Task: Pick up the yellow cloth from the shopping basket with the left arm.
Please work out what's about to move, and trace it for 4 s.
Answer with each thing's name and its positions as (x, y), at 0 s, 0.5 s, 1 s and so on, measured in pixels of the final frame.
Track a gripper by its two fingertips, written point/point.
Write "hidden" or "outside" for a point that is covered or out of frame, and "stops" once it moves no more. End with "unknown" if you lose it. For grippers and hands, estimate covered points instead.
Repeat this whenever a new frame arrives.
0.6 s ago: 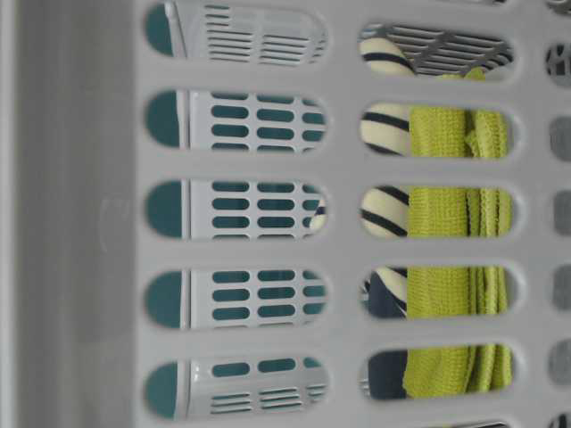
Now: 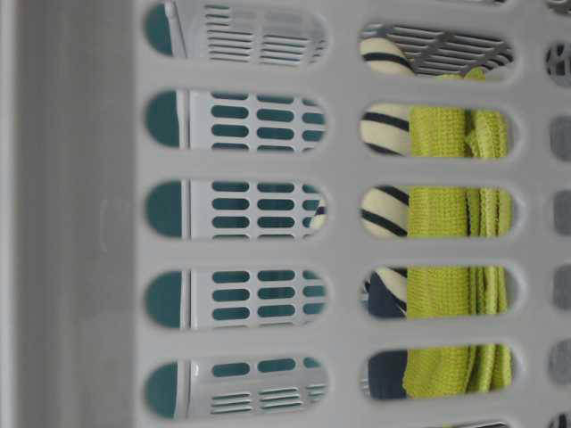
yellow cloth: (458, 243) (459, 243) (460, 243) (455, 242) (441, 240) (426, 238) (385, 236) (299, 235) (214, 233)
black robot gripper: outside outside outside (453, 231)/(443, 262) (426, 233)/(418, 257) (399, 234)/(392, 253) (382, 235)/(377, 250) outside outside

